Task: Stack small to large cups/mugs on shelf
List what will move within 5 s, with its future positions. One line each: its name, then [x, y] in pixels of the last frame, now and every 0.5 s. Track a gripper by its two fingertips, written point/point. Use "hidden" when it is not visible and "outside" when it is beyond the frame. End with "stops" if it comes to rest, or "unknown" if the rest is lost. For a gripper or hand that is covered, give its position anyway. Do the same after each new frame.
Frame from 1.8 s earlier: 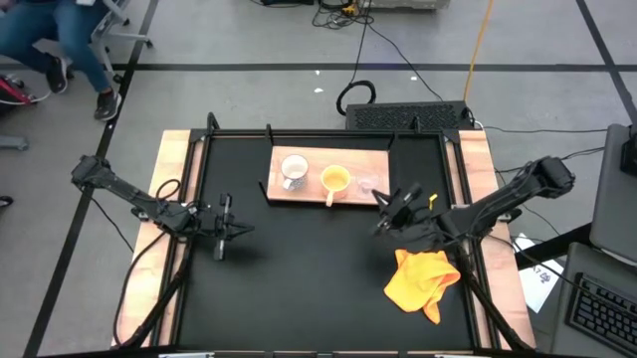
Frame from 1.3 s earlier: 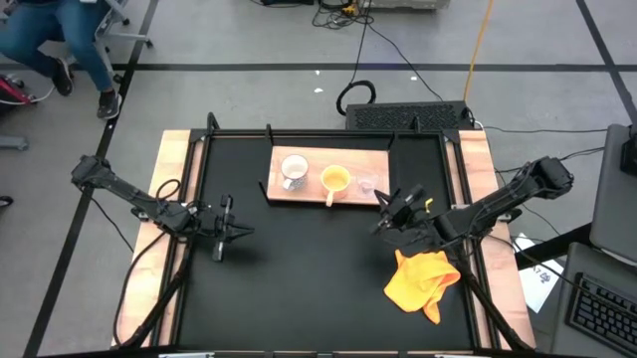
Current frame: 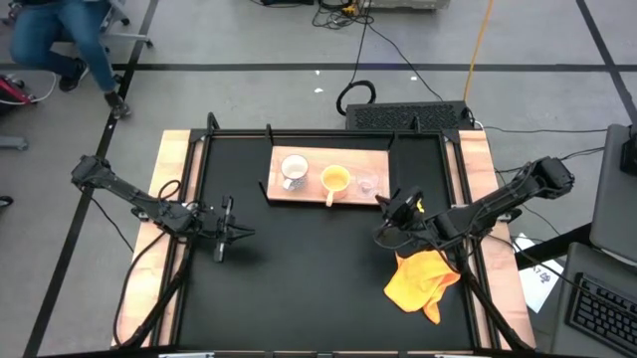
right gripper: [375, 197]/[377, 195] [382, 194]/[384, 192] [382, 194]/[384, 192] [380, 194]/[382, 192] [375, 194]/[377, 192] [373, 195]/[375, 193] [374, 195]/[376, 193] [373, 190]/[375, 188] [363, 192]/[364, 190] [344, 210]/[345, 208] [331, 215]/[332, 213]

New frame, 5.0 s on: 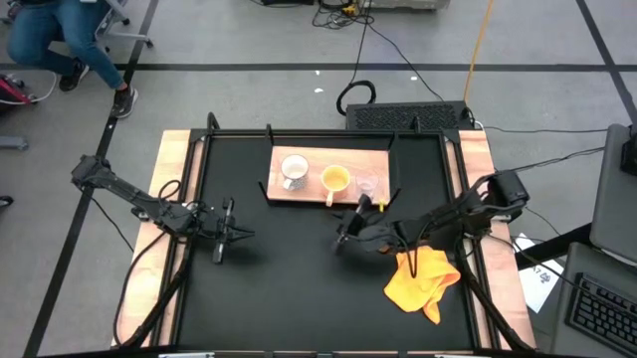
right gripper: [331, 215]/[332, 213] [327, 212]/[328, 210] [323, 207]/[324, 205] [322, 205]/[324, 203] [327, 203]/[329, 201] [322, 207]/[324, 205] [322, 201]/[324, 199] [327, 199]/[329, 197] [330, 204]/[332, 202] [343, 204]/[344, 202] [365, 208]/[366, 206]

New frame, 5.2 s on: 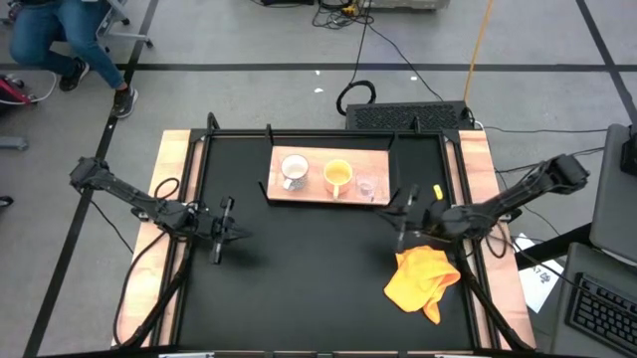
left gripper: [252, 234]/[252, 236] [257, 225]/[257, 227] [259, 218]/[259, 220] [261, 213]/[261, 215] [260, 212]/[260, 214] [261, 214]/[261, 216] [261, 217]/[261, 219] [256, 216]/[256, 218] [251, 213]/[251, 215] stops
right gripper: [374, 212]/[375, 210] [385, 217]/[385, 215] [384, 211]/[384, 209] [385, 206]/[385, 204] [391, 205]/[391, 203] [391, 211]/[391, 209] [394, 217]/[394, 215] [395, 219]/[395, 217] stops

